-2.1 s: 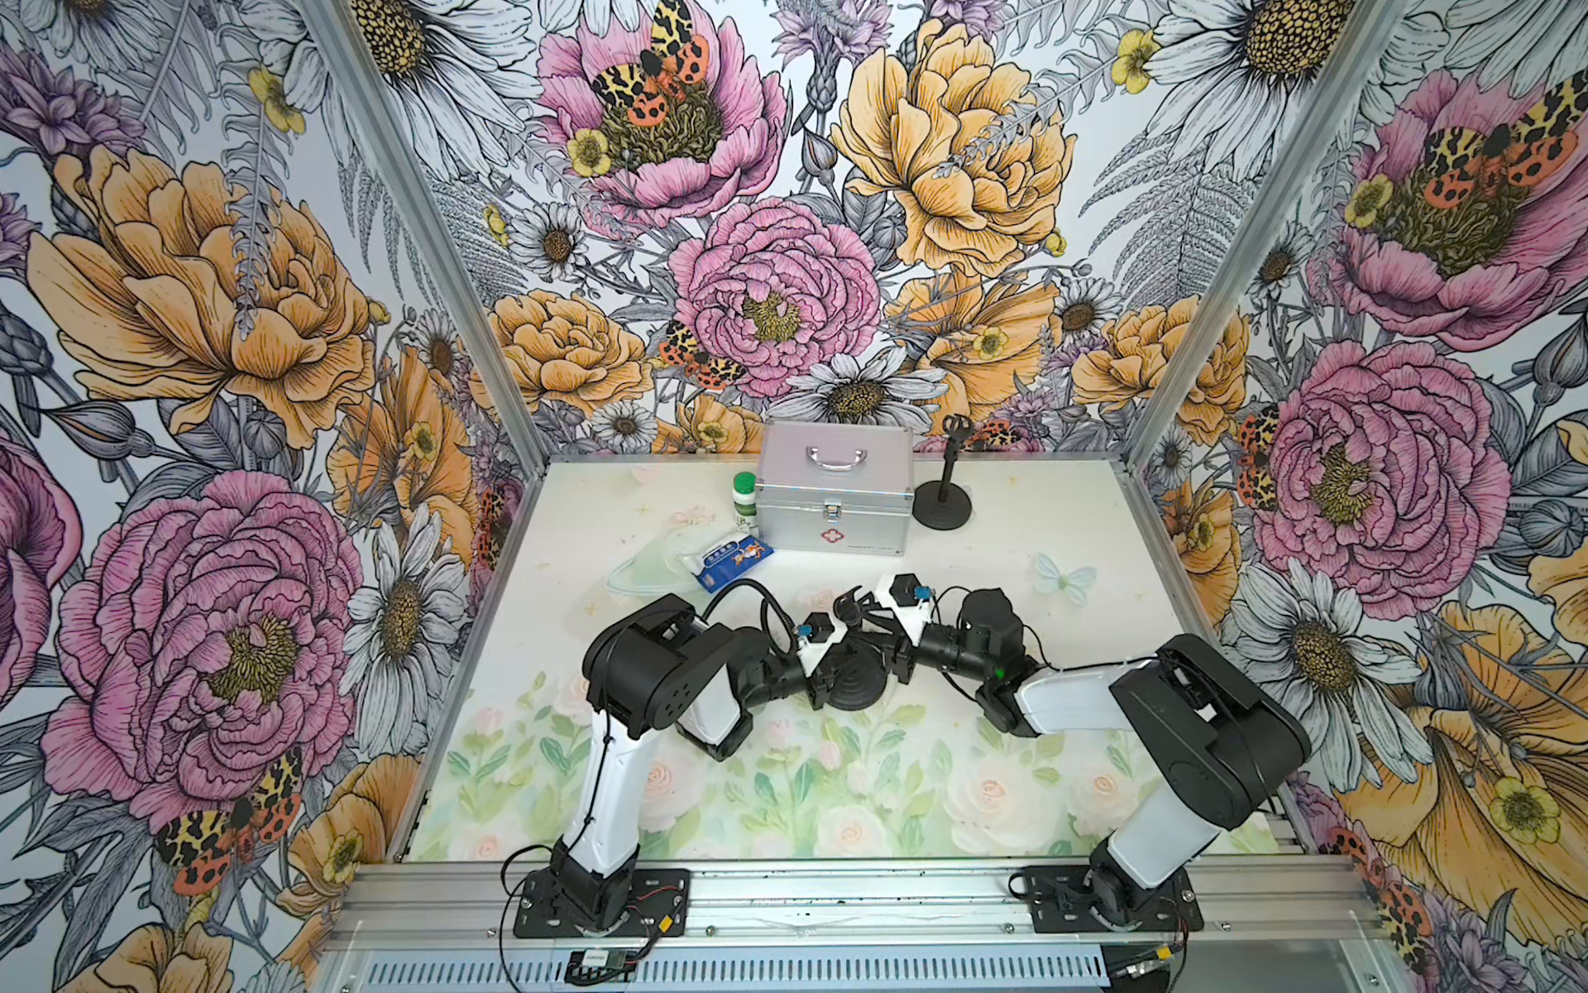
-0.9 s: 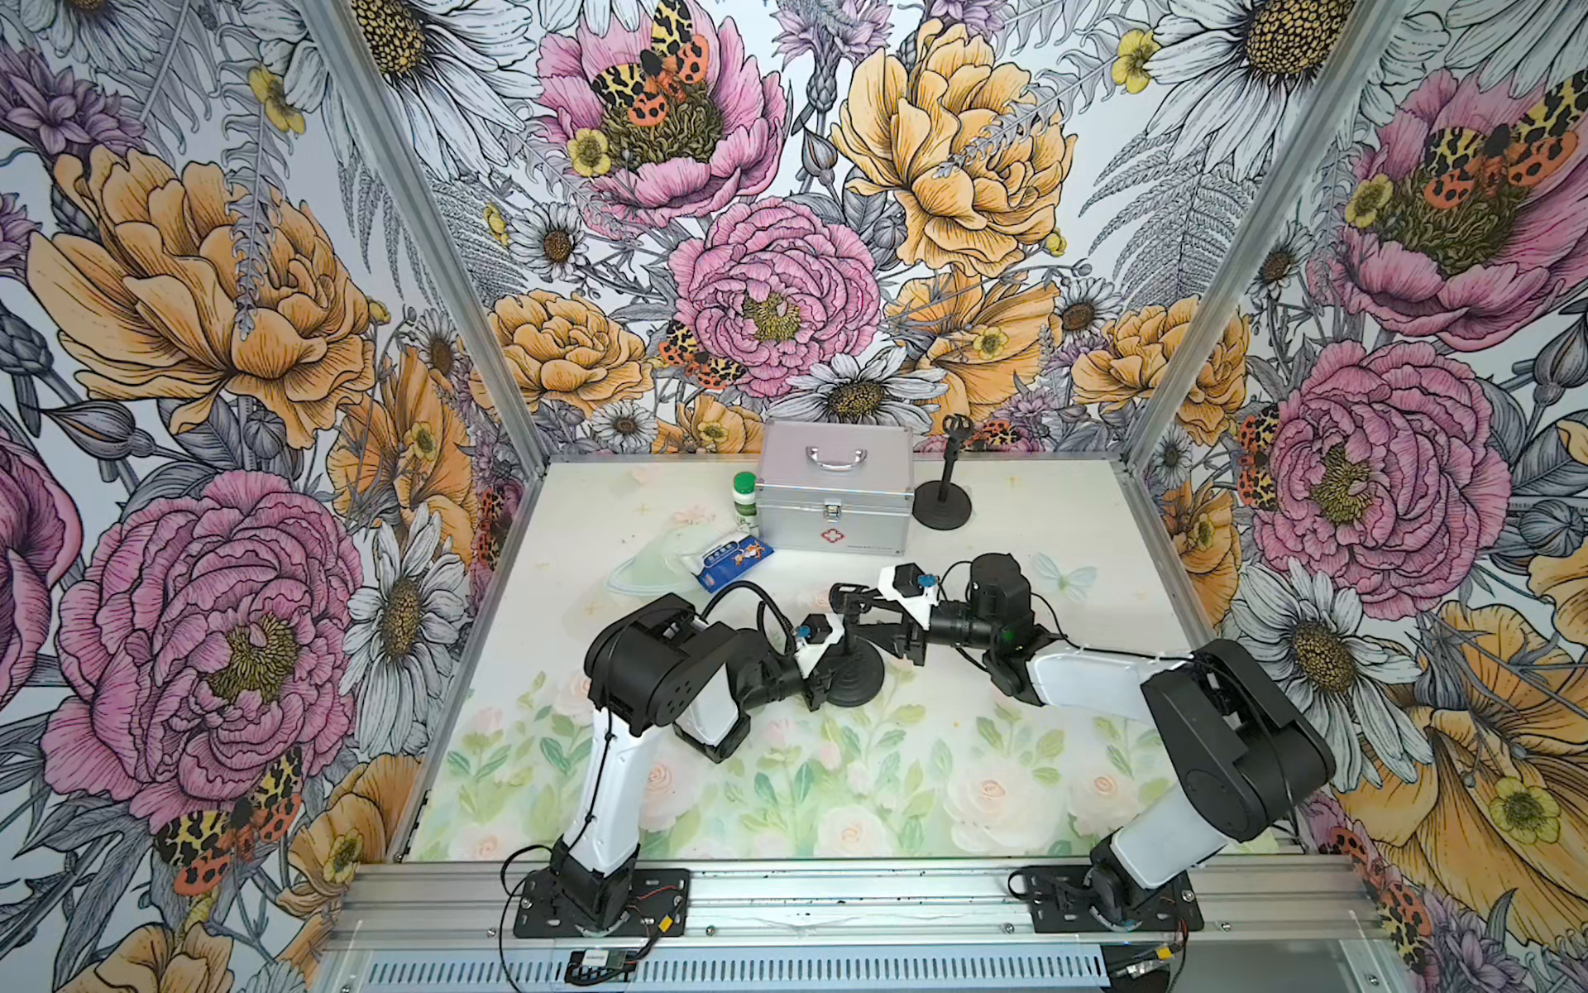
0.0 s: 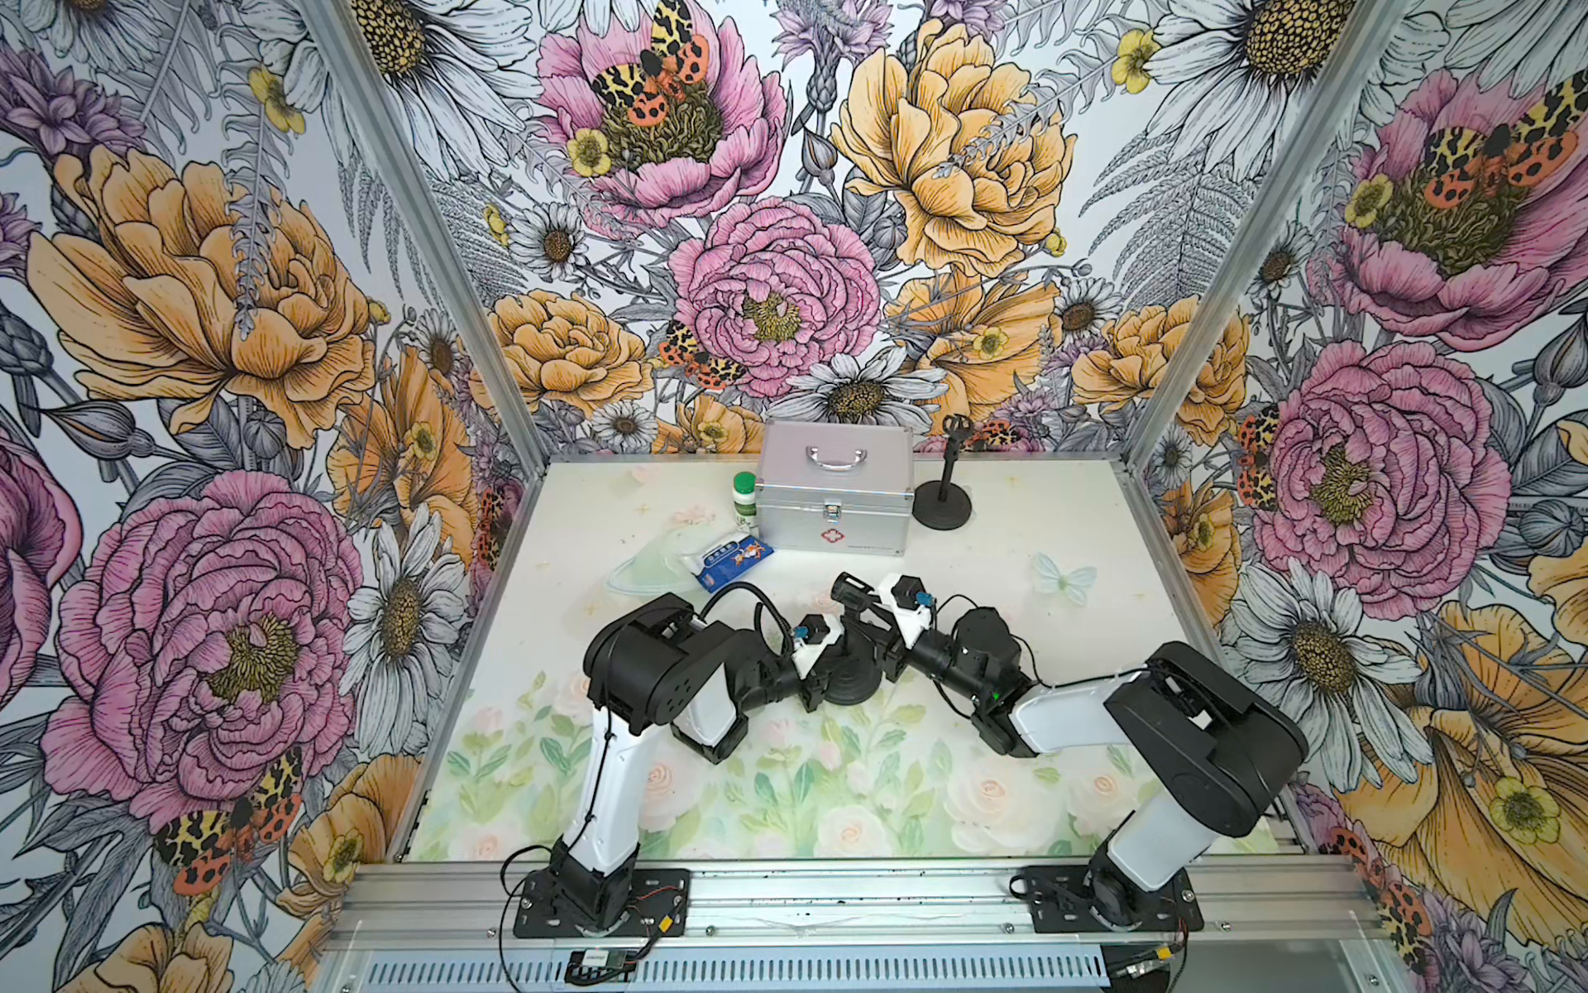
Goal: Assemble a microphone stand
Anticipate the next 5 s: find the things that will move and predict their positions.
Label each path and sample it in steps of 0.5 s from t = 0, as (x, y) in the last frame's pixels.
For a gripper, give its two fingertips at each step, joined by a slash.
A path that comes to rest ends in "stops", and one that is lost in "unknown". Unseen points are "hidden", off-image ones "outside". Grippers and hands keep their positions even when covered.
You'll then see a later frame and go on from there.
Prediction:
robot's right gripper: (844, 616)/(860, 597) (842, 632)/(843, 609) (839, 622)/(849, 614) (847, 635)/(855, 616) (834, 623)/(837, 611) (828, 621)/(845, 607) (847, 648)/(854, 621) (838, 625)/(839, 608) stops

